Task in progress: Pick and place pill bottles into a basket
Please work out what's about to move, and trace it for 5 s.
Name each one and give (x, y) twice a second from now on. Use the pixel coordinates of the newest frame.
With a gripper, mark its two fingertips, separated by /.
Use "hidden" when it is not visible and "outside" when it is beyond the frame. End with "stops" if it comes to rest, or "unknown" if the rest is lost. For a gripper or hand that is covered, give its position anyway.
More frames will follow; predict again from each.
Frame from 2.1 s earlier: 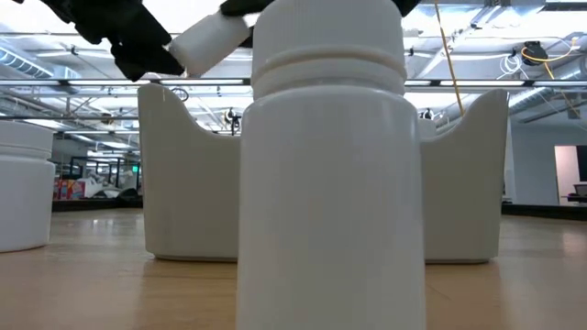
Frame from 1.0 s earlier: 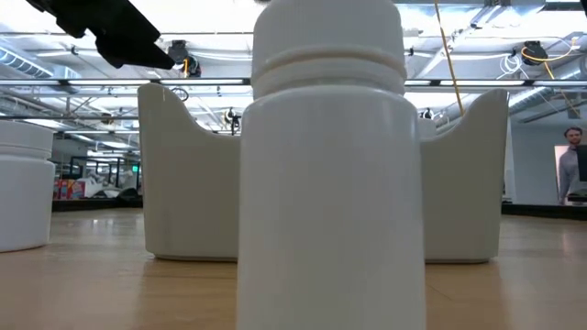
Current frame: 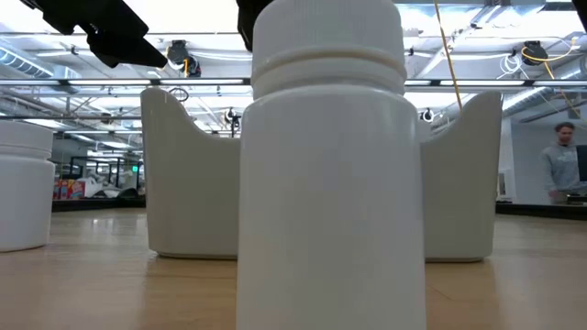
wide white pill bottle: (9, 186) (9, 186) (9, 186) (9, 186) (9, 186) (12, 184) (36, 149) (91, 69) (145, 59) (199, 66) (233, 97)
robot's left gripper: (166, 61)/(148, 29) (166, 60)/(148, 28) (130, 93)/(94, 52) (62, 96)/outside (64, 155)/outside (58, 162)/outside (61, 149)/(9, 127) (110, 54)/(69, 20) (181, 53)/(159, 26) (220, 52)/(205, 27) (246, 77)/(229, 56)
robot's right gripper: (279, 145)/(286, 153) (269, 126)/(279, 142) (270, 15)/(275, 51) outside/(279, 21) outside/(279, 21) outside/(278, 20) outside/(278, 20) (275, 4)/(283, 26) (314, 25)/(318, 44) outside/(375, 21) outside/(376, 10)

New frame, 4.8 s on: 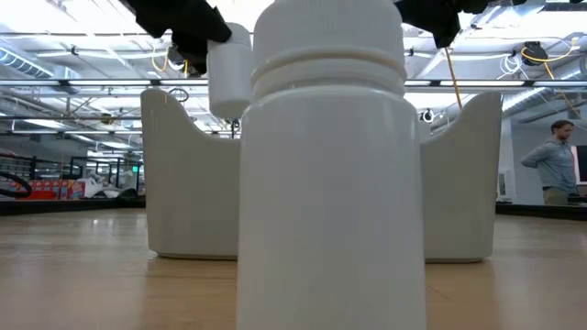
wide white pill bottle: (232, 71) (233, 124) hidden hidden hidden hidden hidden hidden hidden hidden hidden
tall white pill bottle: (330, 179) (330, 179) (330, 179) (330, 179) (330, 179) (330, 179) (330, 179) (330, 179) (330, 179) (329, 178) (319, 166)
white plastic basket: (321, 188) (319, 188) (306, 188) (287, 190) stops
robot's left gripper: (241, 58)/(227, 36) (252, 120)/(238, 108) (252, 155)/(240, 151) (250, 161)/(231, 154) (248, 128)/(230, 114) (250, 14)/outside outside (321, 38)/outside (346, 62)/outside (346, 89)/outside (354, 91)/outside

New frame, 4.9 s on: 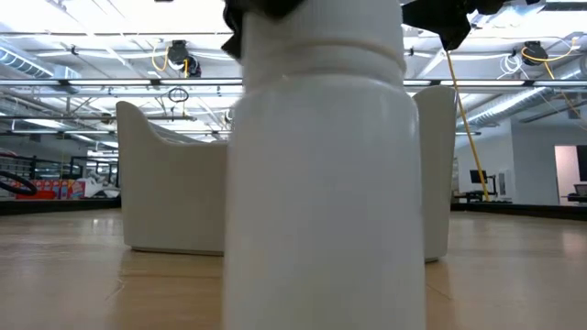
tall white pill bottle: (324, 177) (302, 121) (280, 64) (267, 6) (279, 123) (278, 178) (274, 182) stops
robot's left gripper: (353, 93)/outside (356, 79)/(314, 8) (321, 33)/outside outside (299, 81)/(284, 66) (300, 138)/(286, 126) (305, 144)/(291, 129) (283, 57)/(269, 31) outside (83, 28)/outside (86, 49)/(46, 28)
robot's right gripper: outside/(384, 14) outside/(385, 15) outside/(385, 16) outside/(385, 16) outside/(385, 17) outside/(385, 17) outside/(385, 17) outside/(385, 15) (431, 25)/(417, 50) (486, 25)/(455, 53) (501, 28)/(471, 53)

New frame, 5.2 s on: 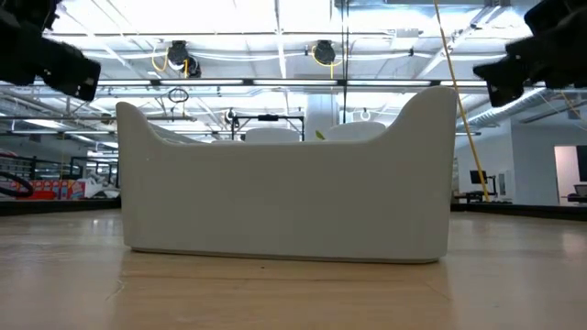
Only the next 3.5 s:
robot's left gripper: (97, 63)/(62, 45) (123, 82)/(104, 63) stops
robot's right gripper: (501, 41)/(473, 64) (487, 95)/(465, 107) (469, 51)/(452, 65) stops

